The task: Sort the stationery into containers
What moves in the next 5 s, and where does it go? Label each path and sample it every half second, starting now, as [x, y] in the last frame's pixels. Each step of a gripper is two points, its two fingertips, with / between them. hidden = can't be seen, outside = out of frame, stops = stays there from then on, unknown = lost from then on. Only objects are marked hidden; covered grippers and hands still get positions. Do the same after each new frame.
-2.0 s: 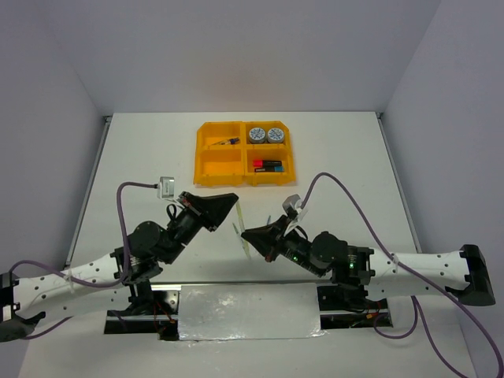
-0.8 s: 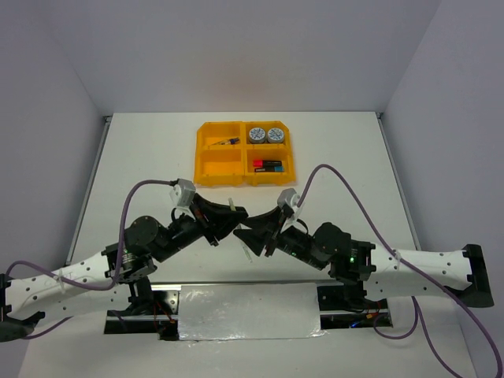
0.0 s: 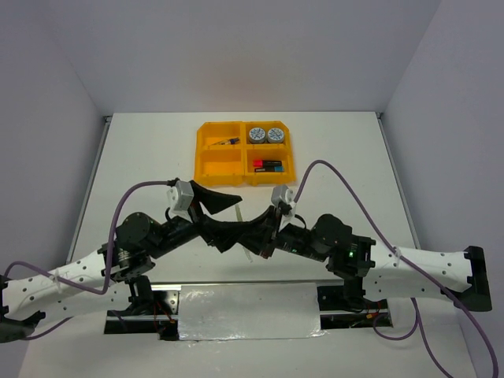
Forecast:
yellow pen: [243, 231] [243, 225] [241, 225] [244, 223] [251, 219] [255, 222] [252, 230] [250, 217] [250, 217] [244, 219] [243, 220]
clear pen cap: [238, 209] [238, 204] [237, 205] [239, 203] [243, 199] [245, 202] [241, 211] [242, 197] [242, 197] [236, 199] [235, 199]
robot's left gripper: [241, 199]/[253, 223] [232, 194]/[244, 217] [234, 195]/[242, 205] [245, 200]/[246, 201] [255, 200]/[256, 201] [266, 207]/[266, 207] [250, 213]/[250, 213] [236, 201]/[252, 213] [214, 188]/[230, 200] [228, 186]/[243, 196] [234, 188]/[242, 193]
robot's right gripper: [227, 232]/[228, 230] [228, 227]/[229, 225] [227, 229]/[228, 228] [229, 224]/[230, 222] [238, 220]/[239, 218] [256, 229]/[257, 226] [242, 234]/[243, 232] [233, 218]/[234, 216] [234, 217]/[235, 215] [228, 222]/[228, 220] [228, 222]/[228, 220]

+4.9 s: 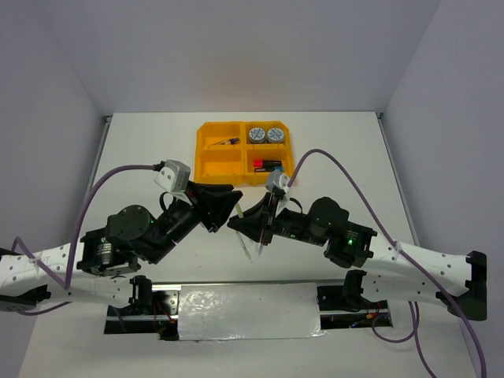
yellow pen: [243, 220] [244, 219] [243, 206] [240, 206] [220, 152] [219, 162] [219, 164] [219, 169] stops
clear pen cap: [235, 199] [235, 198] [234, 186] [229, 187] [204, 139] [202, 151] hidden hidden [209, 165] stops
robot's left gripper: [232, 186]/[241, 192] [242, 194]/[243, 195] [241, 188]/[243, 188] [199, 180]/[227, 180] [131, 195]/[160, 190] [141, 212]/[171, 213] [133, 215]/[159, 215] [136, 216]/[165, 216] [186, 225]/[215, 222] [195, 216]/[223, 214] [187, 221]/[214, 229]
robot's right gripper: [228, 222]/[228, 220] [228, 219]/[229, 217] [230, 206]/[230, 204] [227, 210]/[227, 208] [212, 157]/[213, 155] [215, 168]/[216, 167] [215, 168]/[218, 163] [220, 173]/[234, 156] [264, 184]/[289, 183] [270, 223]/[282, 225] [262, 238]/[270, 238]

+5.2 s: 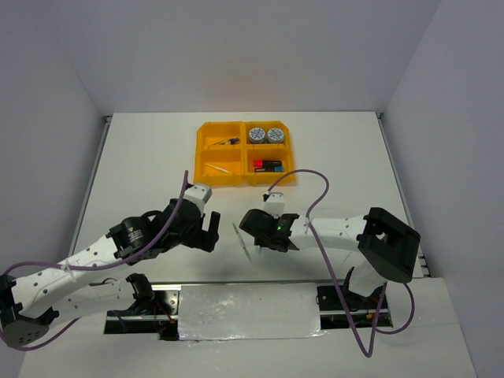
blue pen: [265, 235] [265, 235] [265, 235] [266, 234] [269, 232] [278, 235] [308, 234] [310, 239] [310, 240] [301, 243] [288, 247]
robot's left gripper: [191, 226]/[217, 236] [195, 226]/[220, 236] [195, 226]/[220, 236] [195, 226]/[221, 236] [203, 218]/[230, 226] [219, 216]/[246, 223] [251, 221]/[268, 227] [258, 225]/[272, 232] [258, 226]/[270, 231] [260, 230]/[263, 231] [262, 218]/[263, 219]
robot's right gripper: [260, 237]/[268, 237] [260, 237]/[267, 237] [263, 238]/[269, 239] [269, 234]/[275, 235] [269, 227]/[274, 228] [282, 233]/[282, 233] [310, 227]/[310, 227] [310, 232]/[310, 232] [310, 233]/[310, 233] [309, 234]/[309, 234] [292, 237]/[292, 237]

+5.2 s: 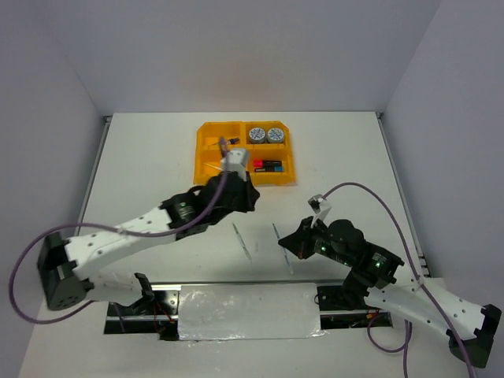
blue pen: [283, 248] [256, 248] [255, 239] [254, 230] [256, 227] [255, 225] [255, 222] [256, 218] [252, 208] [249, 205] [247, 210]
robot's left gripper: [255, 192]/[257, 192] [239, 186]/[240, 186] [237, 184]/[238, 184] [244, 190]/[245, 191] [245, 192]/[246, 192] [247, 192]/[248, 193] [248, 193]/[249, 193] [249, 191]/[250, 192] [246, 180]/[248, 181] [244, 181]/[248, 184] [246, 189]/[246, 189]
robot's right gripper: [279, 241]/[279, 241] [253, 242]/[253, 242] [253, 229]/[253, 229] [252, 224]/[252, 224] [254, 221]/[254, 221] [254, 220]/[254, 220] [255, 217]/[255, 217] [255, 210]/[255, 210] [250, 197]/[250, 197] [246, 198]/[246, 198] [242, 200]/[243, 200]

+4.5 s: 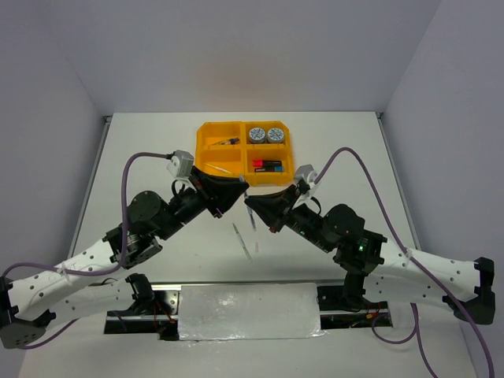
blue pen: [249, 205] [247, 210] [247, 215] [246, 219] [243, 219] [245, 215] [242, 208] [237, 197] [225, 167] [212, 141] [214, 155]
clear pen cap: [243, 182] [243, 188] [243, 193] [243, 198] [240, 198] [240, 193] [235, 186] [232, 179] [217, 151] [200, 126] [203, 146]
robot's left gripper: [244, 180]/[247, 183] [246, 189]/[246, 189] [249, 204]/[249, 204] [241, 188]/[254, 216] [243, 184]/[251, 196] [249, 189]/[250, 190] [248, 188]/[249, 190] [239, 185]/[242, 186] [150, 167]/[182, 158] [141, 202]/[173, 203] [138, 206]/[170, 206]
robot's right gripper: [246, 198]/[246, 198] [243, 200]/[243, 200] [230, 217]/[232, 212] [231, 220]/[231, 219] [228, 222]/[229, 220] [230, 219]/[231, 217] [232, 212]/[233, 210] [230, 213]/[231, 211] [220, 179]/[221, 177] [209, 149]/[210, 147] [220, 162]/[222, 159]

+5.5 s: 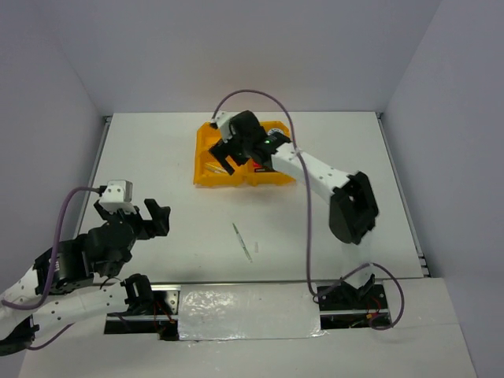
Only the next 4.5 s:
green pen: [242, 242] [242, 242] [242, 242] [241, 242] [248, 231] [281, 211] [316, 217] [315, 220] [313, 220] [291, 232]
robot's left gripper: [137, 207]/[168, 207] [129, 209]/[161, 205] [131, 209]/[163, 205] [132, 209]/[165, 206] [133, 209]/[165, 206] [194, 219]/[223, 219] [240, 239]/[260, 240] [247, 244]/[262, 244] [255, 244]/[256, 244] [248, 233]/[249, 233]
robot's right gripper: [224, 165]/[241, 147] [226, 212]/[239, 205] [232, 236]/[243, 231] [235, 244]/[244, 239] [234, 248]/[234, 248] [308, 206]/[308, 206] [314, 219]/[314, 219] [314, 219]/[314, 219] [313, 220]/[313, 220] [291, 229]/[291, 229]

